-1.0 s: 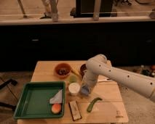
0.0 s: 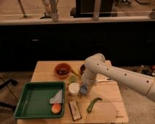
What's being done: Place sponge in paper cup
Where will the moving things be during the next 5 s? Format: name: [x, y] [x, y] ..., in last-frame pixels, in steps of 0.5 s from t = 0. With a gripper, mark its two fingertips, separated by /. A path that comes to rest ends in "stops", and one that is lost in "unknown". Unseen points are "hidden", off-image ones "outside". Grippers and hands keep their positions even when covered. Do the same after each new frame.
blue sponge: [84, 90] [84, 90] [83, 90] [80, 89] [77, 88] [75, 88] [73, 88] stops
robot's right gripper: [86, 91]/[82, 88] [87, 92]/[80, 87] [85, 91]/[81, 88] [81, 88]/[80, 88] [77, 88]/[76, 87] [75, 88]/[74, 88] [73, 88]/[72, 87] [73, 88]/[72, 88] [74, 89]/[71, 88] [79, 91]/[66, 86] [81, 92]/[65, 85]

